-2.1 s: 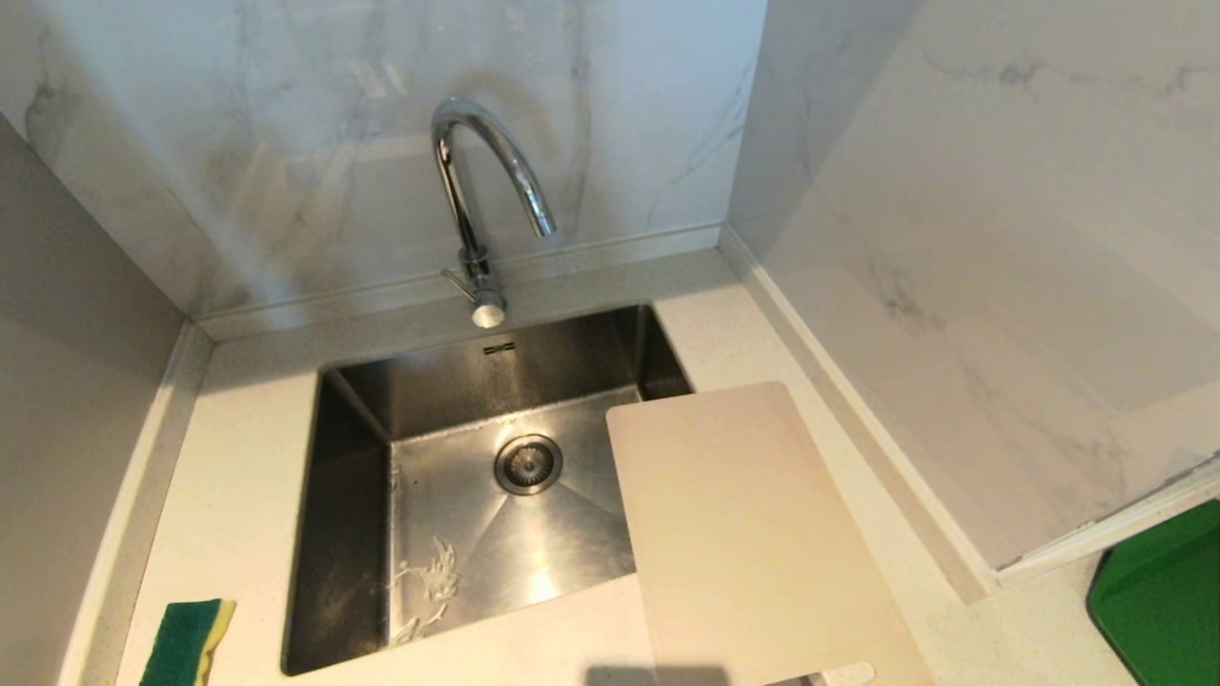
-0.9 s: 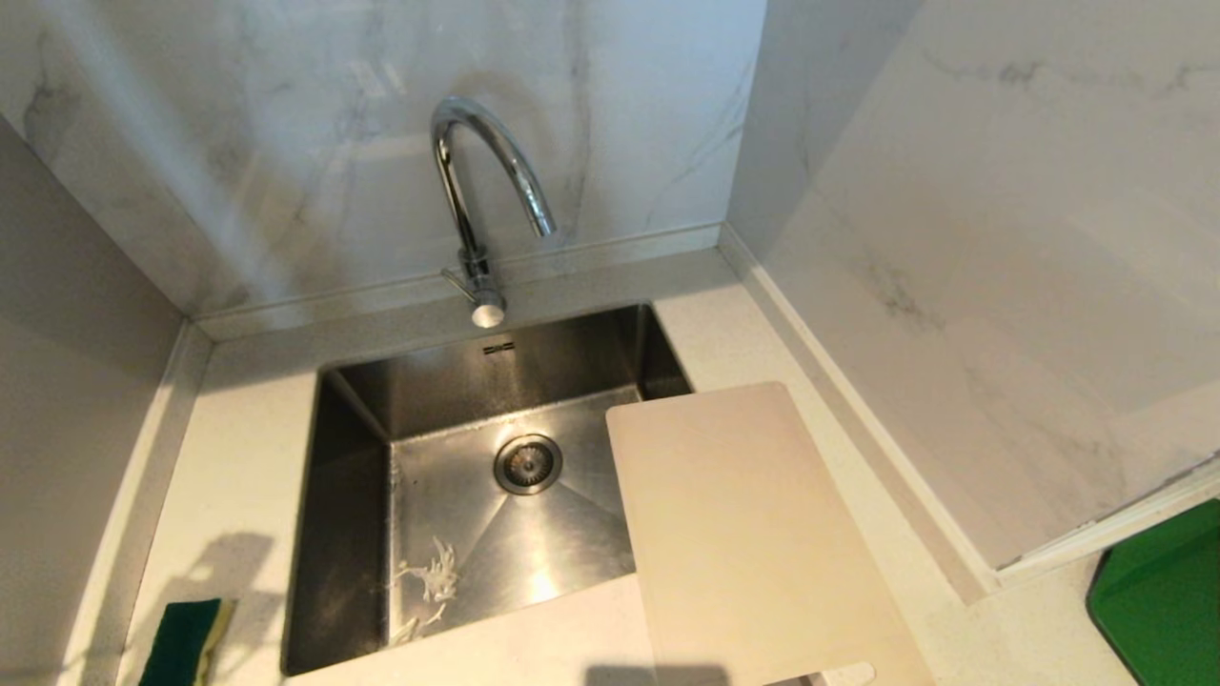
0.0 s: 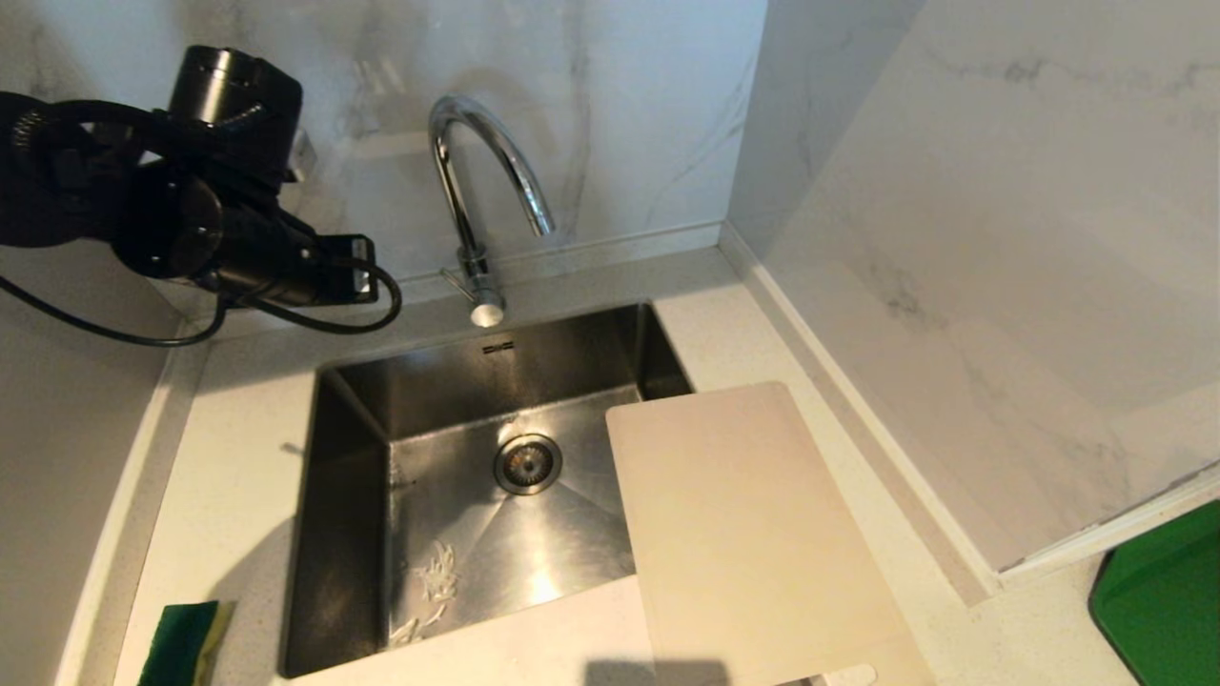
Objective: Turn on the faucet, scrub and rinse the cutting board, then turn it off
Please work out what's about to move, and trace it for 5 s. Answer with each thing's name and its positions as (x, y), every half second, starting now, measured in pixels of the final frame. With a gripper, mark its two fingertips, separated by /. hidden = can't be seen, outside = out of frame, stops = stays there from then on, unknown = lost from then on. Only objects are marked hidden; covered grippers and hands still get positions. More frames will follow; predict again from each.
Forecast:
robot's left gripper: (342, 292)/(344, 292) (398, 299)/(399, 299) (423, 261)/(425, 260) (443, 258)/(444, 258) (447, 273)/(449, 272) (443, 283)/(445, 283) (436, 302)/(437, 301) (446, 296)/(447, 296) (448, 256)/(449, 255) (446, 265)/(447, 265) (440, 277)/(441, 277)

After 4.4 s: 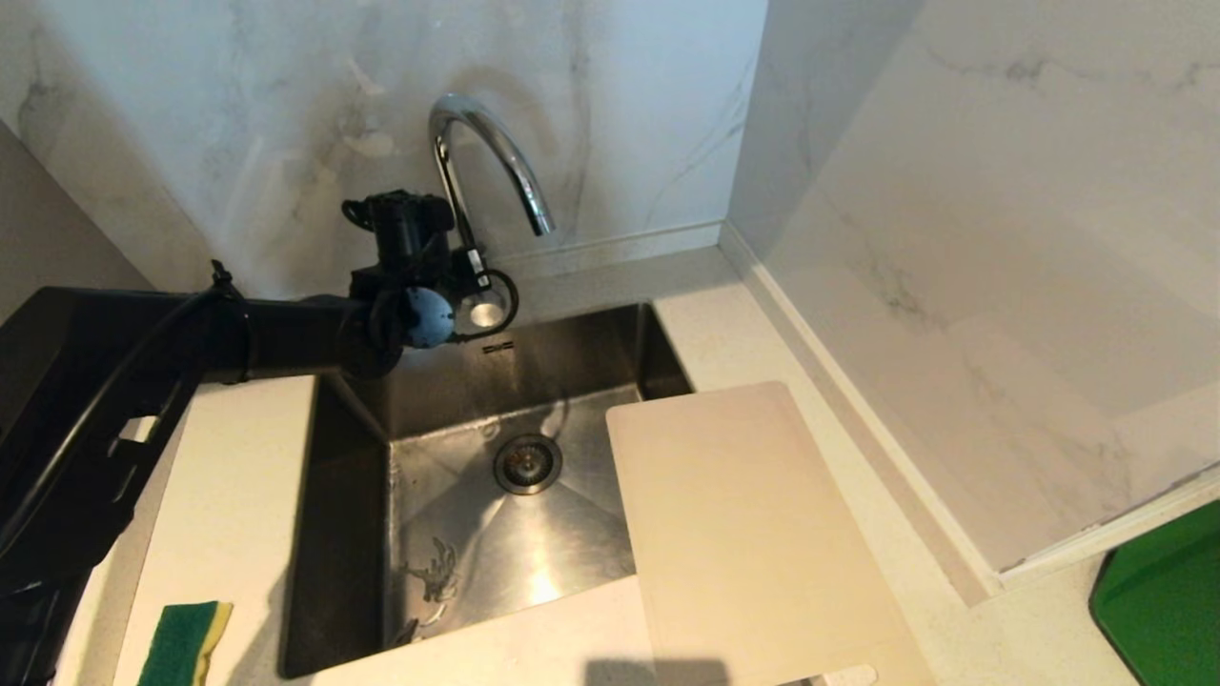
robot's left gripper: (445, 263)/(447, 262) (441, 272)/(443, 272) (432, 294)/(434, 293) (418, 313)/(419, 313) (422, 331)/(423, 331) (424, 340)/(425, 339) (416, 319)/(418, 319) (394, 272)/(395, 271) (363, 257)/(365, 256) (297, 331)/(298, 330) (236, 459)/(238, 459)

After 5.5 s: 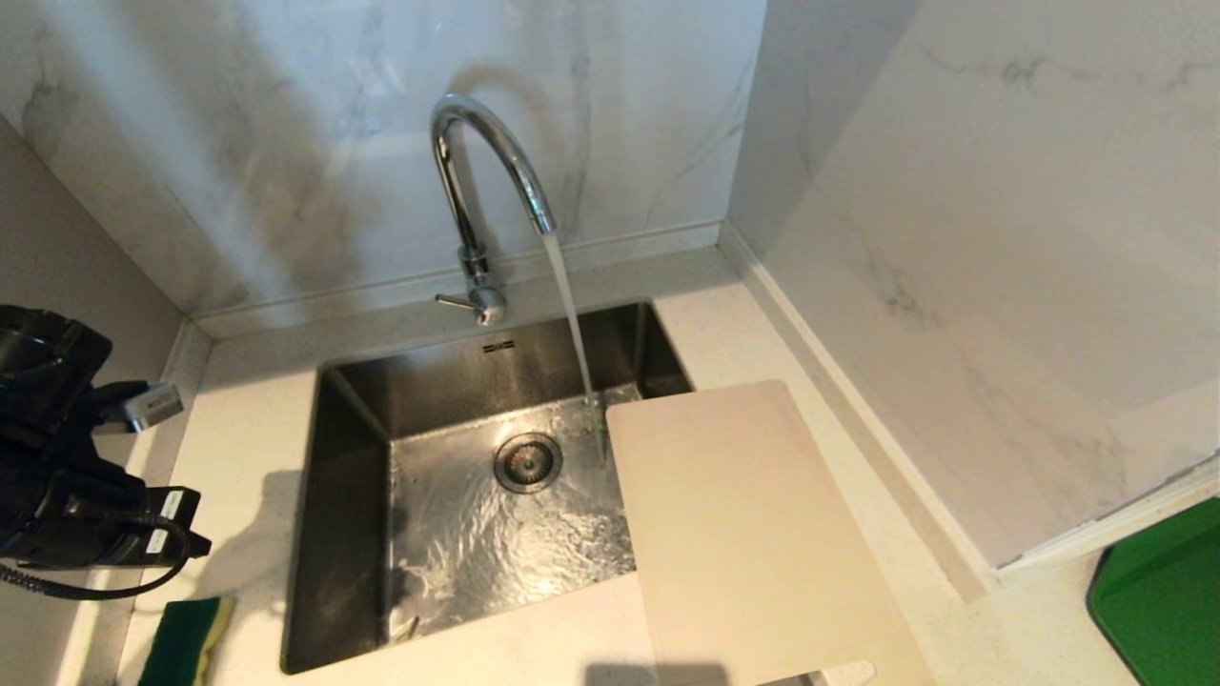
green and yellow sponge: (185, 648) (185, 648) (185, 648) (185, 648) (185, 648) (186, 647) (185, 646) (181, 646) (172, 640) (138, 596) (83, 569)
robot's left gripper: (197, 551)/(199, 550) (113, 617)/(164, 613) (89, 639)/(182, 634) (89, 646)/(193, 643) (103, 655)/(208, 650) (117, 655)/(220, 649) (148, 660)/(196, 657) (178, 655)/(183, 655) (177, 640)/(181, 640) (150, 595)/(154, 594) (83, 496)/(88, 496)

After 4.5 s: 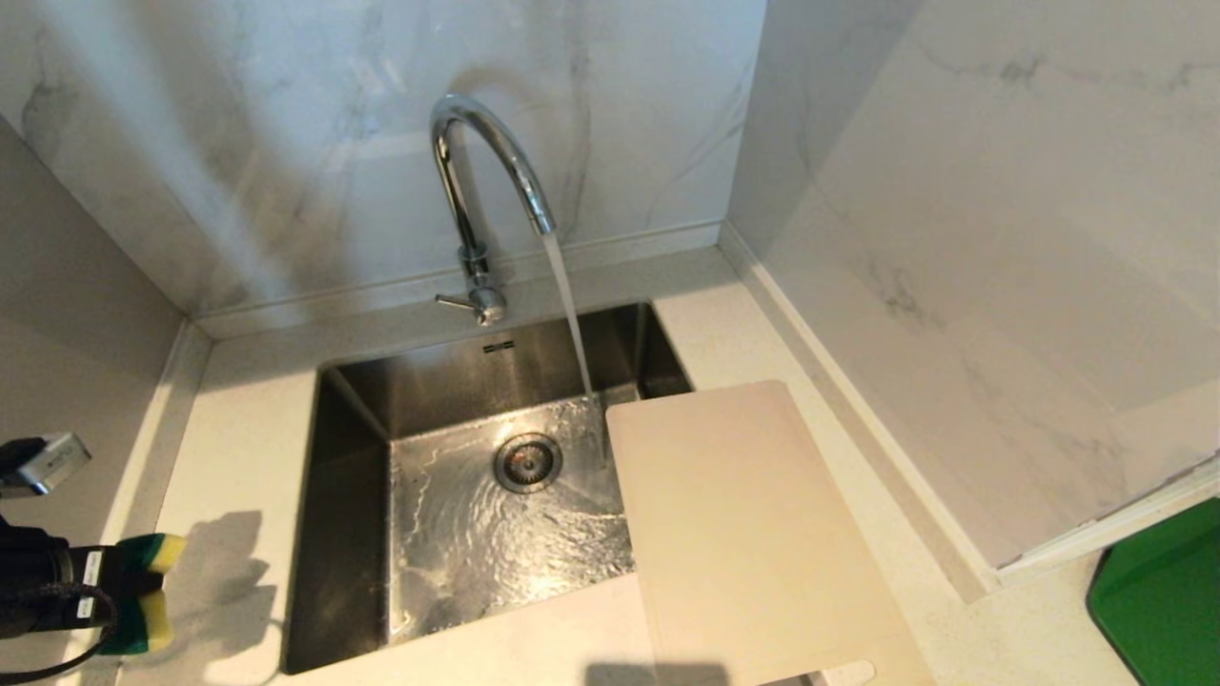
green and yellow sponge: (135, 593) (79, 567) (23, 542) hidden hidden hidden hidden hidden hidden hidden hidden
robot's left gripper: (148, 587)/(152, 586) (77, 492)/(82, 492) outside/(5, 462) outside outside outside outside outside outside outside outside

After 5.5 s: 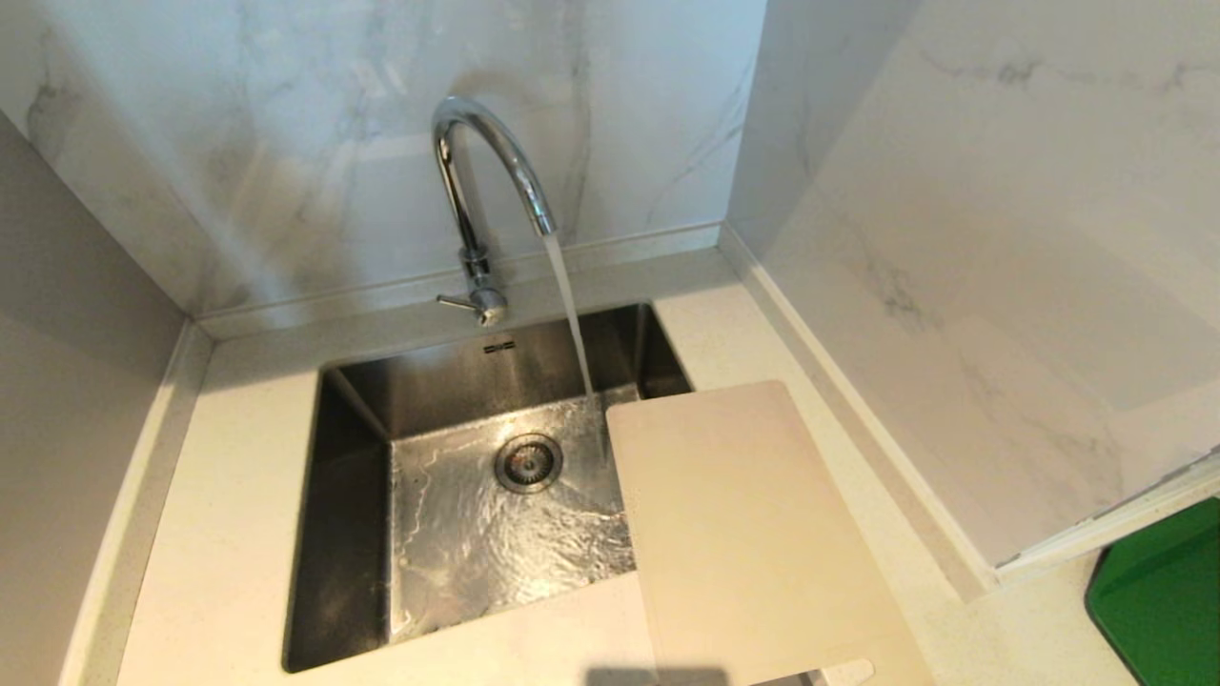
robot's right gripper: outside outside outside outside outside (1149, 575)/(1151, 574) (1037, 622)/(1038, 620) (997, 677)/(998, 676) outside outside outside

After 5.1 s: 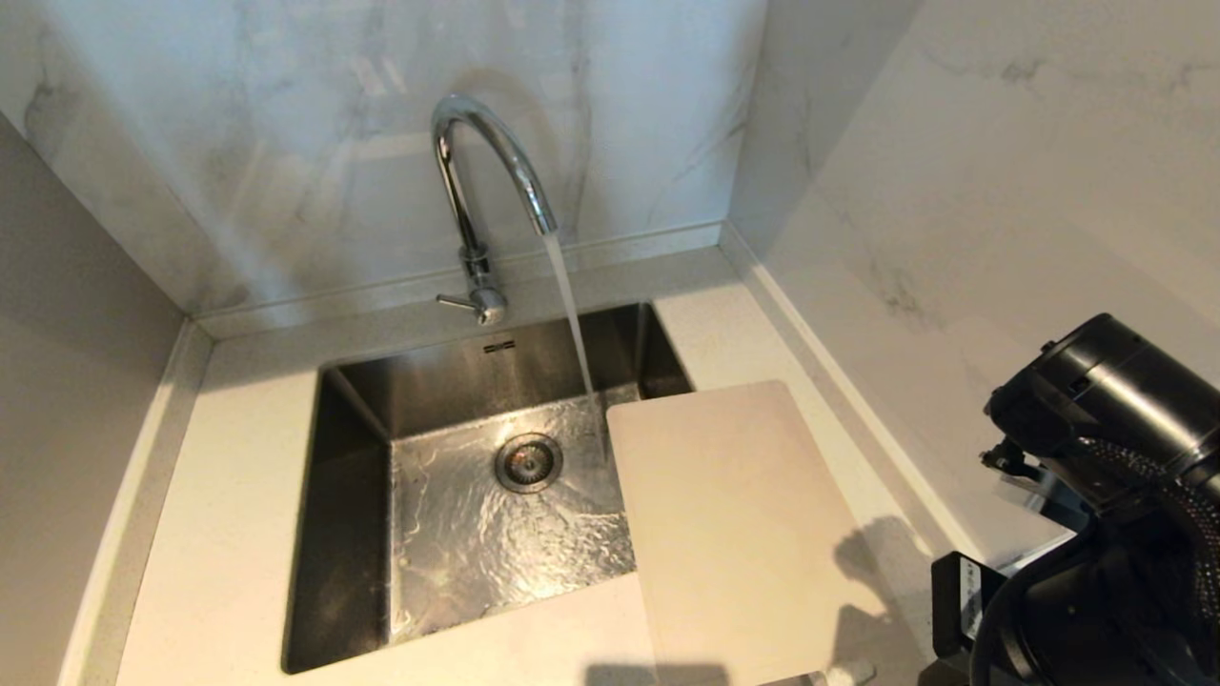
robot's right gripper: outside (928, 677)/(931, 679) (883, 652)/outside (834, 616)/outside (791, 638)/outside outside outside outside outside stops

